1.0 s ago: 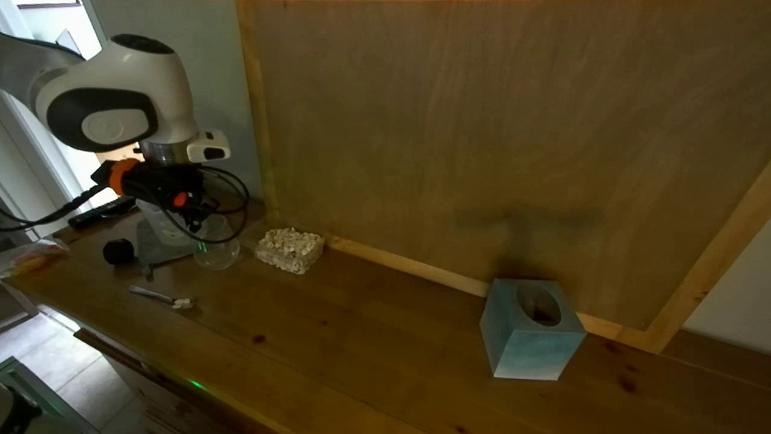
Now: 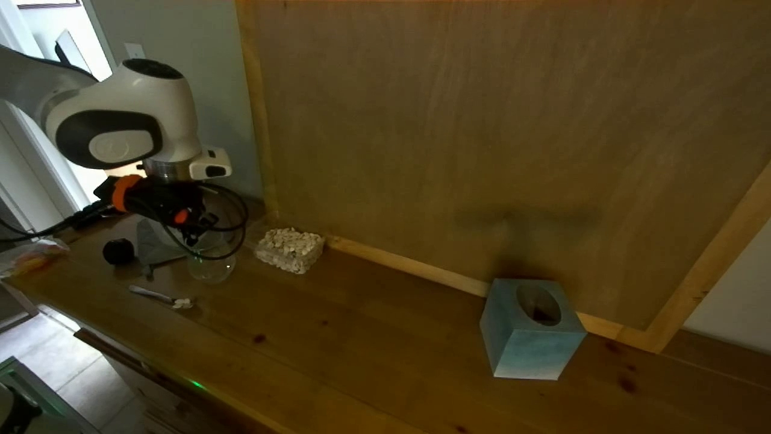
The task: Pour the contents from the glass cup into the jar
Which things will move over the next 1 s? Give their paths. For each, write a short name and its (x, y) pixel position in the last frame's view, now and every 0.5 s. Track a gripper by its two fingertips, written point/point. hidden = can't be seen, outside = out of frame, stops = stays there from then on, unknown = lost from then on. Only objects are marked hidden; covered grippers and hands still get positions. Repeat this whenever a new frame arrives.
gripper: (194, 243)/(191, 242) (203, 245)/(181, 237) (210, 229)/(172, 217)

